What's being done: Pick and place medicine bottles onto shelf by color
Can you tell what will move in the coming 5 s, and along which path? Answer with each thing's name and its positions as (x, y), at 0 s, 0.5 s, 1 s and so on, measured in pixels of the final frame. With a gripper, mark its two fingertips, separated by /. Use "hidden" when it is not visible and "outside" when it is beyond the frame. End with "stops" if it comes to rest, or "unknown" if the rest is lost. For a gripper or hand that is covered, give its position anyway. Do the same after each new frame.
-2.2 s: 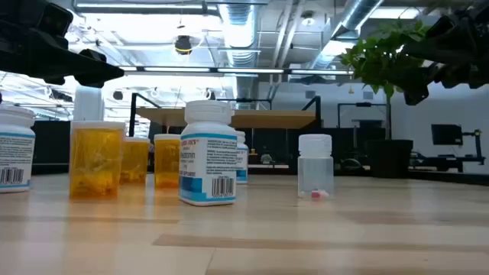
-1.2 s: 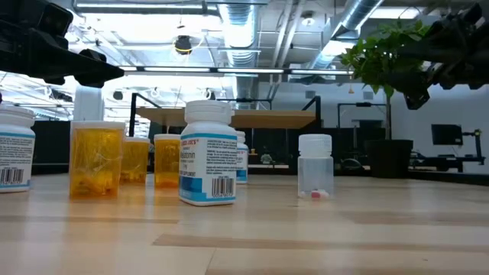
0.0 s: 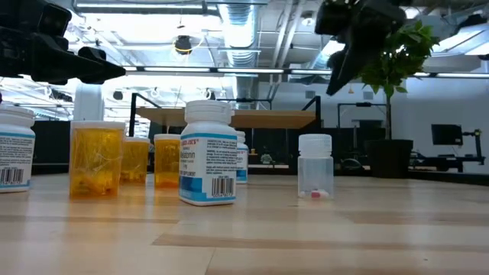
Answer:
small clear bottle with white cap: hidden hidden hidden hidden hidden (295, 109) (270, 74) (275, 99) (277, 106) stops
robot's right gripper: (337, 82)/(326, 96) (317, 136)/(312, 142) (312, 147)/(308, 152) (315, 159)/(311, 161) (314, 159)/(312, 160) (295, 93)/(293, 96) (269, 61)/(269, 62) (274, 91)/(275, 92) (277, 95)/(279, 97) (274, 100)/(275, 102) (273, 99)/(276, 103)

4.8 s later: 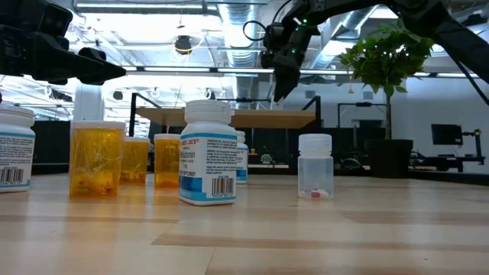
robot's right gripper: (274, 100)/(276, 102) (272, 99)/(275, 102) (270, 77)/(272, 81) (298, 21)/(295, 38) outside/(340, 18) outside/(358, 11) outside/(362, 8) (374, 4)/(356, 26) (366, 9)/(349, 28) (364, 11)/(348, 29) (358, 14)/(344, 32)

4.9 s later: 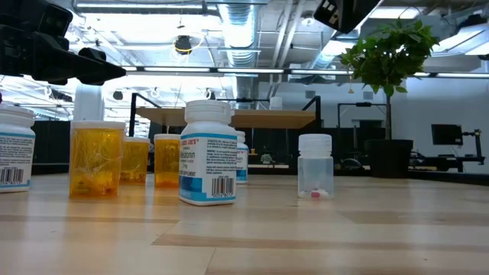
small clear bottle with white cap: hidden hidden hidden hidden hidden hidden hidden hidden (323, 150) (310, 133) (293, 113)
robot's left gripper: (124, 74)/(102, 71) (124, 74)/(102, 71) (124, 74)/(102, 71) (124, 74)/(102, 71) (124, 75)/(102, 72) (124, 81)/(102, 79) (124, 80)/(102, 79) (123, 85)/(103, 72) stops
robot's right gripper: (358, 14)/(344, 32) (354, 17)/(340, 34) (346, 15)/(335, 32) (321, 38)/(317, 54) (309, 93)/(303, 103) (323, 134)/(307, 136) (325, 159)/(311, 156) (320, 160)/(307, 157) (323, 154)/(316, 153) (286, 66)/(283, 69) (276, 74)/(276, 75)

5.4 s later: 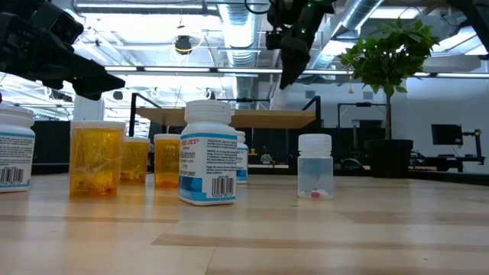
robot's right gripper: (279, 88)/(280, 90) (279, 91)/(280, 93) (277, 93)/(279, 95) (278, 91)/(280, 94) (294, 48)/(297, 57) outside/(297, 0) outside outside outside/(310, 5) outside/(311, 1) outside/(307, 15)

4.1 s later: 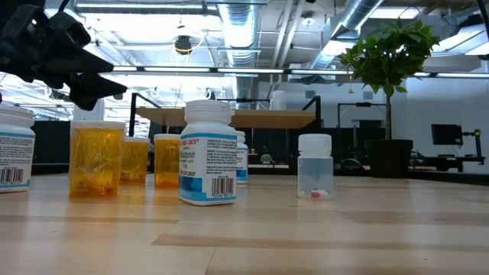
small clear bottle with white cap: (316, 167) (316, 167) (316, 167) (316, 167) (316, 167) (316, 167) (316, 167) (316, 167) (316, 167) (314, 166) (303, 149)
robot's left gripper: (125, 90)/(112, 72) (125, 89)/(112, 73) (121, 88)/(103, 70) stops
robot's right gripper: outside/(314, 3) outside (325, 20)/(324, 33) (353, 10)/(354, 15) (349, 71)/(350, 85) (297, 70)/(304, 86) (285, 71)/(300, 97) (285, 120)/(296, 131) (301, 146)/(308, 154) (307, 154)/(314, 160) (302, 153)/(308, 156)

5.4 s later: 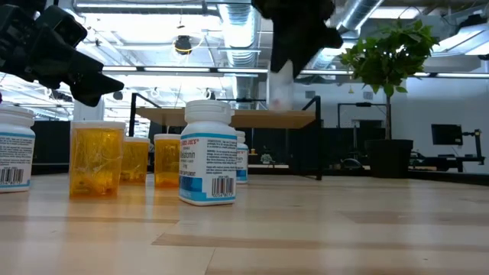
small clear bottle with white cap: (280, 86) (283, 78) (278, 93) (280, 96) (281, 99) stops
robot's left gripper: (122, 86)/(102, 70) (123, 86)/(104, 70) (123, 87)/(105, 71) (123, 87)/(105, 71) (123, 87)/(105, 71) (123, 87)/(105, 71) (123, 87)/(105, 71) (123, 84)/(104, 67) (95, 66)/(63, 40) (54, 95)/(7, 86) (28, 98)/outside
robot's right gripper: (277, 76)/(285, 82) (277, 71)/(286, 73) (272, 85)/(280, 87) (274, 89)/(283, 90) (271, 89)/(287, 92) (263, 71)/(278, 76) (243, 14)/(255, 27) (298, 12)/(300, 22) (299, 31)/(301, 38) stops

